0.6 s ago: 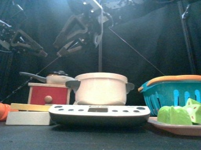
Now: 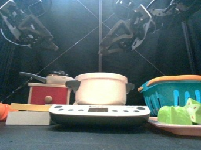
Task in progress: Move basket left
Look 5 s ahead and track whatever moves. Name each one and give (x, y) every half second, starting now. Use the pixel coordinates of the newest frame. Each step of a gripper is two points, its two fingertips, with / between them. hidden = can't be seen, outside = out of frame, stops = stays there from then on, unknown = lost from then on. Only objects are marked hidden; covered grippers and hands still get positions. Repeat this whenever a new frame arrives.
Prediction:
teal basket with orange handles: (175, 96) (175, 96) (175, 96) (175, 96) (175, 96) (175, 96) (175, 96) (175, 96) (174, 96) (172, 96) (160, 96)
left gripper: (53, 38)/(58, 49) (78, 53)/(80, 62) (102, 65)/(100, 72) (118, 66)/(114, 72) (121, 69)/(118, 75) (107, 64)/(105, 71) (91, 58)/(90, 65) (76, 53)/(74, 60) (67, 52)/(66, 58) (65, 51)/(64, 58) (64, 52)/(63, 59)
right gripper: (100, 45)/(99, 53) (121, 39)/(118, 47) (136, 36)/(133, 44) (134, 50)/(135, 57) (140, 70)/(143, 73) (145, 73)/(149, 76) (145, 75)/(150, 78) (140, 81)/(148, 83) (137, 90)/(147, 90) (137, 93)/(144, 93) (129, 92)/(134, 92)

